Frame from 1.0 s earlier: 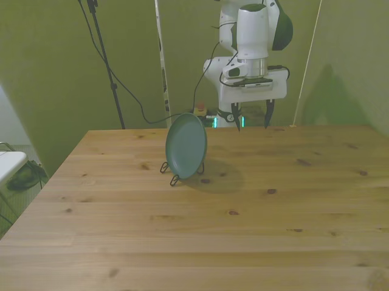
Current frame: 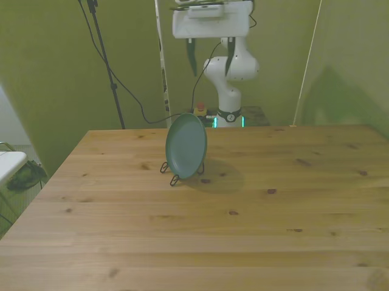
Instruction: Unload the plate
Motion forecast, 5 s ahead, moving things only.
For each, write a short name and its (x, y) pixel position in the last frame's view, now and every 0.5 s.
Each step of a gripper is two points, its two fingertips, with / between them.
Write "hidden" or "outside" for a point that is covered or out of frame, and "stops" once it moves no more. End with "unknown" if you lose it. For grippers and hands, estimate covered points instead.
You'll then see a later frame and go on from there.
green plate: (186, 146) (186, 146) (186, 146) (186, 146) (186, 146) (186, 146) (186, 146) (186, 146) (186, 146) (184, 140) (179, 131)
gripper: (201, 75)/(230, 74) (163, 85)/(190, 86) (157, 86)/(184, 80) (168, 103)/(194, 91) (171, 118)/(194, 103) (178, 128)/(198, 111) (188, 135)/(206, 116) (196, 131)/(205, 121) (198, 123)/(201, 121) (192, 117)/(192, 117) (189, 98)/(189, 98)

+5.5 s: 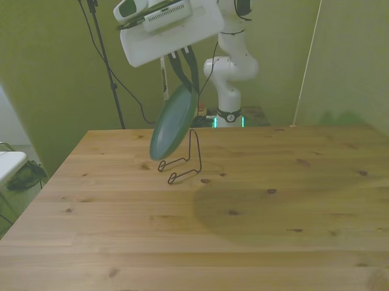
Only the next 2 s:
green plate: (174, 121) (174, 160) (173, 198) (166, 202) (165, 206)
gripper: (197, 96)/(197, 96) (220, 175)/(220, 175) (205, 198)/(205, 198) (200, 203)/(200, 203) (194, 199)/(200, 201)

